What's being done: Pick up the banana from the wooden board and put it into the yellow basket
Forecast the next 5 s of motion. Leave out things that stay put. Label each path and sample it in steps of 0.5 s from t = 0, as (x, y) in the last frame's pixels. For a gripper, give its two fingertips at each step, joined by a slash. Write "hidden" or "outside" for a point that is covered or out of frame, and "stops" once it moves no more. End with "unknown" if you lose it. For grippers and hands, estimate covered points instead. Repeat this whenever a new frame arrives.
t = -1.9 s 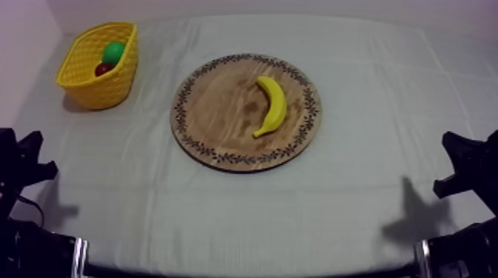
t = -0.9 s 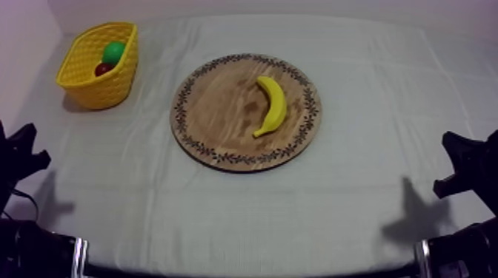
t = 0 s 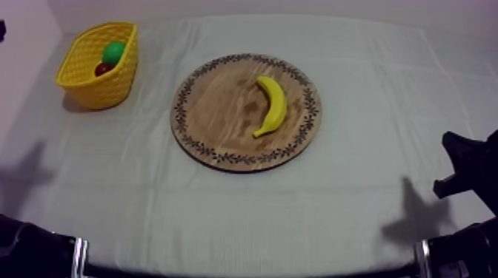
yellow banana: (275, 106) (275, 106) (275, 106) (275, 106) (275, 106) (275, 106) (275, 106) (275, 106) (275, 106) (275, 106) (270, 97)
robot's left gripper: (4, 35)/(4, 35) outside outside outside (272, 4)/(272, 4) (245, 2)/outside (232, 16)/(286, 15) (241, 50)/(290, 54) (245, 87)/(288, 94) (253, 96)/(291, 105) (264, 98)/(289, 105)

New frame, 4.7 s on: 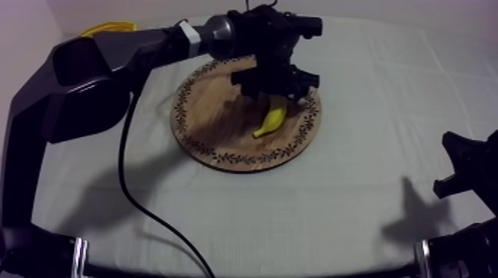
yellow banana: (275, 106) (267, 92) (260, 77) (208, 50) (117, 12) (78, 3) (91, 26) (100, 45) (111, 57) (114, 63) (114, 64)
robot's left gripper: (256, 96)/(293, 105) (267, 99)/(286, 105) (265, 83)/(281, 87) (223, 36)/(242, 40) outside outside (95, 22)/(110, 21) (106, 37)/(120, 36) (95, 38)/(129, 32) (84, 17)/(106, 11) outside

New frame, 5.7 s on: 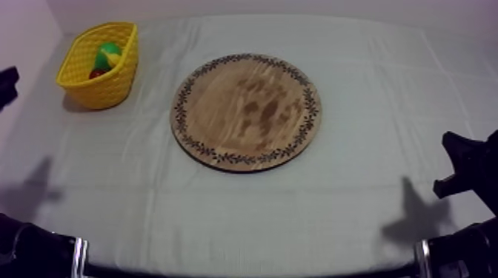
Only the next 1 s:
robot's left gripper: (13, 77)/(13, 77) (35, 134)/(35, 134) (41, 140)/(41, 140)

